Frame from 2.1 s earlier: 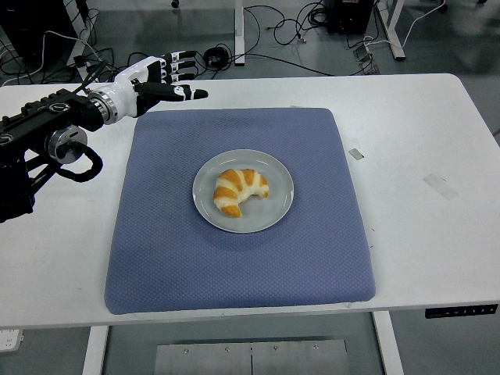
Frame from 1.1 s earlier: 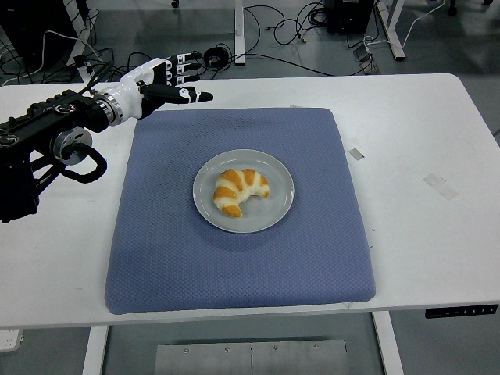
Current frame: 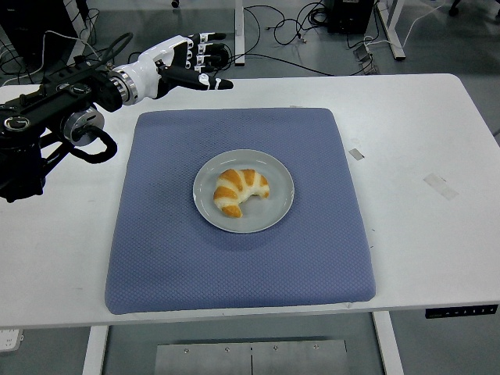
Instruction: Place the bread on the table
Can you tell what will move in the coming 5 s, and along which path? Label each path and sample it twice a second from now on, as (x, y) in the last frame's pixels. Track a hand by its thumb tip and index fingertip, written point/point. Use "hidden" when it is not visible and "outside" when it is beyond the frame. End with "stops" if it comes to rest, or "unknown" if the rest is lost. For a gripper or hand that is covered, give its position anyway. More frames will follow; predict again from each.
croissant bread: (240, 191) (240, 191) (240, 191) (240, 191) (240, 191) (240, 191) (240, 191) (239, 192) (236, 197) (235, 199) (232, 200)
black and white robot hand: (232, 85)/(225, 36) (246, 99)/(246, 43) (241, 146)/(257, 84) (228, 180)/(250, 123) (233, 196)/(259, 140) (238, 205)/(264, 150) (245, 210)/(268, 157) (251, 209)/(271, 164) (252, 202)/(268, 174) (251, 200)/(267, 178) (248, 198)/(262, 181)

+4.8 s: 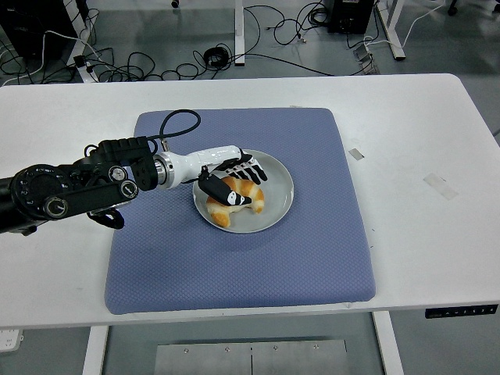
croissant bread: (234, 200) (229, 201) (229, 187) (211, 155) (167, 141) (155, 147) (145, 156) (145, 161) stops
black and white robot hand: (251, 201)/(266, 180) (245, 195)/(257, 182) (245, 182)/(256, 169) (225, 147)/(236, 133) (181, 131)/(189, 117) (167, 138)/(175, 125) (158, 148)/(165, 133) (160, 155)/(168, 131) (162, 160)/(168, 123) (164, 151)/(164, 103) (164, 117)/(155, 69)

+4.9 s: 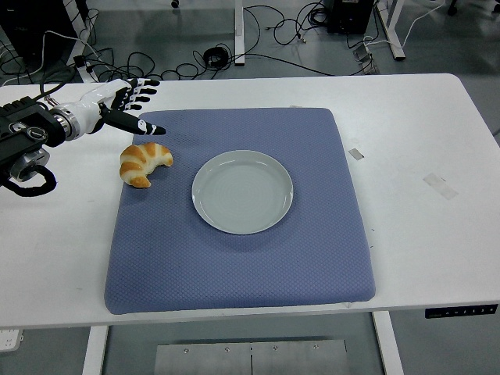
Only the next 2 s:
black and white robot hand: (165, 131)/(159, 83) (160, 74)/(143, 28) (135, 25)/(112, 0) (86, 5)/(58, 0) (83, 2)/(55, 0)

